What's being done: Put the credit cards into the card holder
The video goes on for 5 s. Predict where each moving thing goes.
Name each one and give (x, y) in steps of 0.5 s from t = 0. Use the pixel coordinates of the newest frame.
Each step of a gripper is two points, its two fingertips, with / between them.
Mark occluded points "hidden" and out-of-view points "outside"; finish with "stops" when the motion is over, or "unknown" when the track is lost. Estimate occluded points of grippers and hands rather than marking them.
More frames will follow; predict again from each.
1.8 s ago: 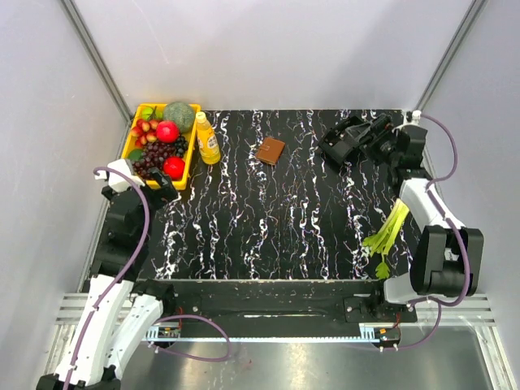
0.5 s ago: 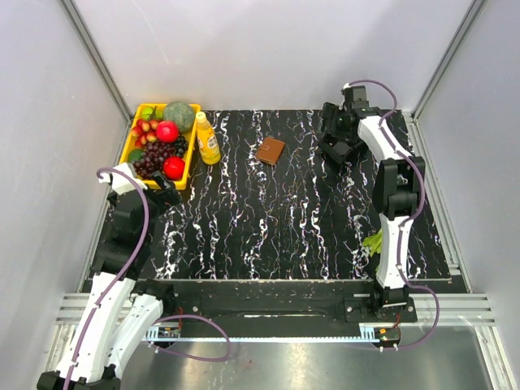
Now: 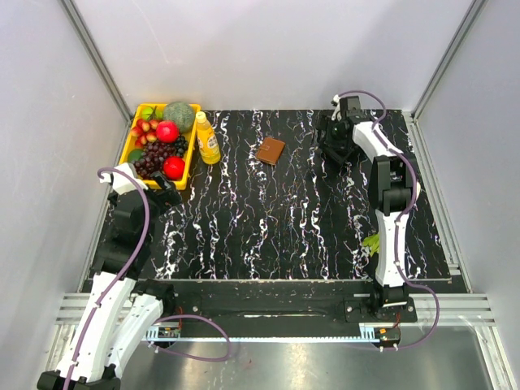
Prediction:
brown leather card holder: (270, 150) (270, 150) (270, 150) (270, 150) (269, 150) (267, 152) (265, 173) (264, 212) (263, 219) (261, 216) (260, 208)
black card box: (341, 141) (342, 167) (343, 168) stops
robot's left gripper: (144, 196)/(171, 183) (149, 196)/(176, 184) (155, 195)/(181, 185) (154, 195)/(181, 185) (155, 195)/(181, 185) (156, 196)/(182, 185) (173, 199)/(197, 191) (222, 232)/(242, 228) (243, 224)/(255, 223) (253, 221)/(253, 221) (257, 199)/(257, 199)
robot's right gripper: (312, 146)/(332, 149) (318, 178)/(339, 179) (313, 170)/(335, 169) (274, 145)/(288, 151) (272, 149)/(285, 154) (274, 155)/(276, 156) (278, 178)/(278, 178) (276, 220)/(276, 220) (273, 222)/(273, 222) (273, 222)/(273, 222) (262, 216)/(268, 217)

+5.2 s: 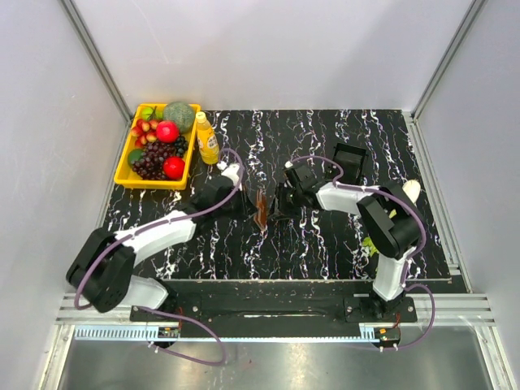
brown leather card holder: (261, 210) (250, 206) hidden hidden hidden hidden (269, 219) stops
robot's left gripper: (257, 209)/(257, 209) (243, 205)/(243, 205) (253, 210)/(253, 210) (267, 211)/(267, 211) (262, 212)/(262, 212) (271, 215)/(273, 216) (256, 216)/(271, 220) (251, 216)/(258, 216) (253, 222)/(259, 222) (256, 222)/(262, 222) (258, 221)/(258, 221)
robot's right gripper: (269, 216)/(275, 218) (284, 206)/(291, 207) (307, 200)/(310, 201) (310, 204)/(313, 205) (277, 219)/(277, 219) (271, 216)/(272, 216) (291, 207)/(295, 208) (274, 215)/(278, 216) stops

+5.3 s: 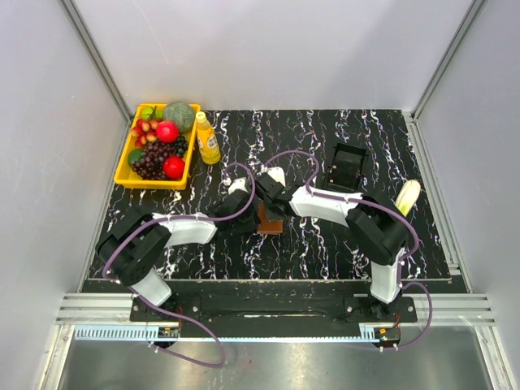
brown leather card holder: (270, 219) (271, 219) (273, 218) (271, 220) (269, 222) (268, 223) (268, 224) (266, 225) (263, 226) stops
robot's left gripper: (257, 221)/(260, 221) (259, 221)/(259, 221) (261, 220)/(261, 220) (257, 223)/(257, 223) (257, 223)/(257, 223) (257, 224)/(257, 224) (257, 225)/(257, 225) (256, 226)/(256, 226) (252, 228)/(252, 228) stops
robot's right gripper: (274, 216)/(275, 216) (275, 217)/(276, 217) (277, 215)/(277, 215) (272, 215)/(279, 215) (267, 218)/(271, 218) (269, 218)/(273, 217) (272, 221)/(274, 220) (272, 220)/(275, 219) (264, 225)/(268, 224) stops

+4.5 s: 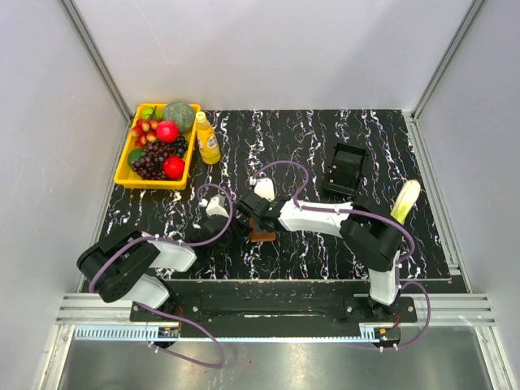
robot's left gripper: (251, 228)/(251, 228) (251, 227)/(251, 227) (250, 226)/(250, 226) (247, 228)/(247, 228) (249, 226)/(249, 226) (247, 225)/(247, 225) (248, 225)/(248, 225) (247, 224)/(247, 224) (246, 223)/(246, 223) (243, 225)/(243, 225) (236, 229)/(245, 226)
robot's right gripper: (263, 226)/(267, 225) (265, 222)/(265, 222) (266, 220)/(266, 220) (283, 212)/(283, 212) (263, 220)/(274, 215) (259, 222)/(270, 215) (259, 220)/(265, 217) (262, 219)/(262, 219) (262, 218)/(262, 218) (278, 218)/(278, 218) (285, 215)/(287, 215)

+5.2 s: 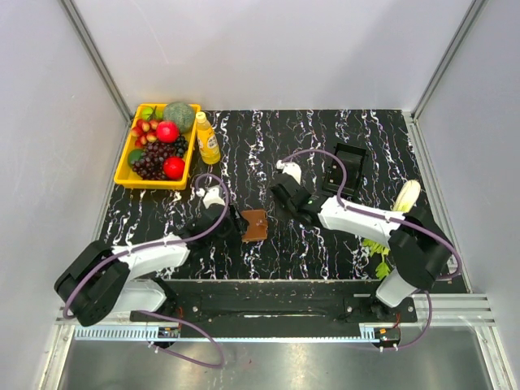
brown leather card holder: (254, 225) (254, 225) (254, 225) (254, 225) (256, 225) (256, 225) (253, 223) (245, 224) (245, 225) (245, 225) (242, 227)
robot's left gripper: (235, 225)/(246, 222) (217, 219)/(229, 215) (214, 223)/(226, 219) (228, 217)/(240, 215) (241, 223)/(251, 221) (244, 223)/(250, 222) (241, 220)/(249, 218) (219, 216)/(228, 212) (204, 216)/(213, 213) (207, 219)/(217, 215) (208, 220)/(218, 216)
robot's right gripper: (276, 210)/(282, 210) (248, 217)/(253, 215) (247, 224)/(252, 222) (259, 220)/(264, 219) (264, 222)/(269, 221) (266, 222)/(266, 222) (254, 212)/(254, 212) (245, 214)/(246, 214) (232, 216)/(235, 216) (250, 207)/(259, 207) (245, 216)/(252, 216)

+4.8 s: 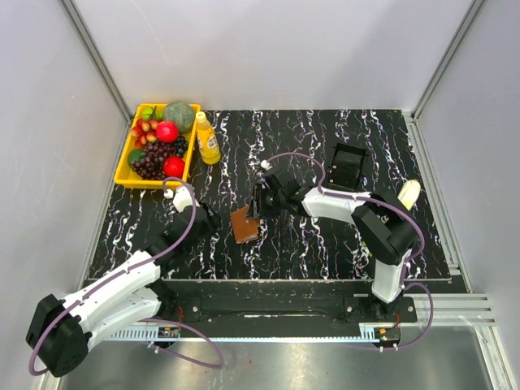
brown leather card holder: (245, 225) (234, 231) (223, 238) (220, 242) (226, 239) (264, 210) (250, 217) (245, 221) stops
robot's left gripper: (208, 220)/(218, 216) (205, 219)/(216, 215) (193, 213)/(205, 207) (188, 215)/(201, 209) (187, 215)/(200, 209) (195, 211)/(208, 207) (194, 209)/(207, 204) (196, 210)/(209, 205) (206, 208)/(220, 204) (240, 182)/(259, 186) (244, 203)/(261, 208)
robot's right gripper: (247, 217)/(254, 217) (237, 216)/(242, 216) (222, 227)/(222, 227) (215, 233)/(218, 233) (220, 237)/(220, 237) (259, 205)/(259, 205) (256, 210)/(256, 210) (244, 218)/(252, 215) (259, 208)/(265, 208) (283, 218)/(286, 219) (293, 210)/(297, 211)

